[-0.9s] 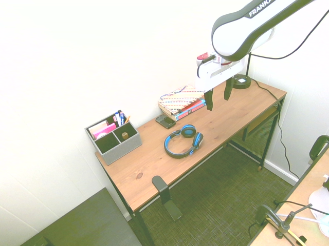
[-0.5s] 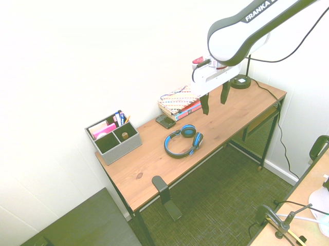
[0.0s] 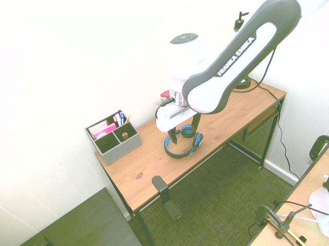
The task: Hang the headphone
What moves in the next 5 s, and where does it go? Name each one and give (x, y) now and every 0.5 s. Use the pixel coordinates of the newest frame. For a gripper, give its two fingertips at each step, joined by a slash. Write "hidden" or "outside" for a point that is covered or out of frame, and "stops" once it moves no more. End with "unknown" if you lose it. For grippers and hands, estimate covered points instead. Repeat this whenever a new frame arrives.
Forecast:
black and blue headphones: (184, 141) (184, 141) (184, 141) (184, 142) (184, 142) (184, 136) (188, 157) (193, 179) (196, 200) (191, 205) (187, 211)
robot gripper: (175, 143)/(194, 132) (161, 155)/(179, 144) (161, 158)/(174, 151) (164, 157)/(170, 153) (167, 155)/(169, 153) (165, 144)/(168, 142) (169, 166)/(172, 164) (174, 190)/(177, 188) (177, 212)/(181, 209) (173, 216)/(179, 210) (170, 219)/(178, 211)

